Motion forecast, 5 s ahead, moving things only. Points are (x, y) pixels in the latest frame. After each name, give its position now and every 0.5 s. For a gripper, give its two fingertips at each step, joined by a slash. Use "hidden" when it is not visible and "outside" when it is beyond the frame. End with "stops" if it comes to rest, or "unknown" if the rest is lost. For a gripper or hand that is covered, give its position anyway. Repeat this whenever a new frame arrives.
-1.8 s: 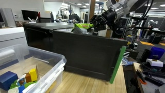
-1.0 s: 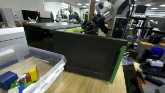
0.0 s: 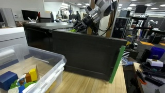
green snack bag: (69, 36) hidden hidden (73, 37) (75, 38) (75, 38) hidden hidden hidden hidden hidden
black two-finger gripper: (71, 32)/(71, 30) (76, 35)/(75, 33) (76, 34)/(75, 32) (77, 33)/(76, 32) (79, 33)/(78, 32) (80, 33)/(78, 31) (85, 36)/(78, 33) (89, 39)/(81, 35) (95, 45)/(87, 41) (99, 50)/(91, 45) (100, 52)/(93, 47)

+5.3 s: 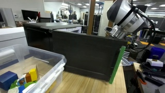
black two-finger gripper: (101, 52)/(93, 47) (101, 52)/(93, 47) (100, 54)/(92, 49) (97, 55)/(90, 50) (95, 56)/(89, 51) (93, 56)/(89, 52) (92, 55)/(89, 52) (90, 56)/(89, 54) (89, 57)/(88, 56) stops

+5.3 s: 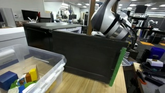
black two-finger gripper: (88, 56)/(87, 55) (90, 55)/(89, 54) (90, 50)/(89, 49) (87, 45)/(86, 43) (83, 39)/(82, 37) (79, 33)/(78, 32) (77, 34)/(76, 33) (72, 37)/(71, 36) (67, 41)/(66, 40) (65, 44)/(63, 43) (67, 46)/(62, 43)

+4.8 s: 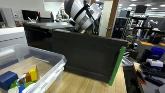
black two-finger gripper: (65, 44)/(61, 41) (70, 48)/(63, 44) (77, 47)/(70, 42) (95, 49)/(88, 44) (105, 46)/(97, 42) (109, 26)/(101, 25) (121, 19)/(112, 18) (138, 20)/(128, 17) (155, 21)/(143, 16) (162, 38)/(155, 35) (152, 47)/(149, 46)

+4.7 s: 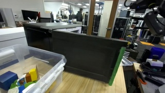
black microwave door with green handle: (87, 56) (87, 56) (86, 54) (84, 51) (81, 49) (78, 47) (75, 46) (74, 45) (73, 45) (71, 44) (69, 43)
clear plastic lid: (115, 59) (115, 59) (115, 59) (115, 59) (113, 58) (111, 57) (110, 56) stops
black two-finger gripper: (163, 45)/(159, 43) (146, 48)/(144, 47) (131, 45)/(130, 45) (118, 41)/(116, 41) (107, 36)/(106, 35) (101, 35)/(100, 34) (95, 36)/(95, 35) (91, 36)/(90, 35) (90, 35)/(89, 34) (87, 33)/(86, 32) (83, 31)/(82, 30)

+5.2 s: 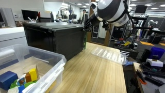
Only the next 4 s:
black two-finger gripper: (82, 30)/(81, 30) (81, 30)/(81, 29) (82, 33)/(81, 31) (93, 46)/(92, 41) (101, 54)/(100, 48) (100, 49)/(99, 48) (99, 51)/(99, 50) (99, 52)/(98, 51) (101, 51)/(100, 50)

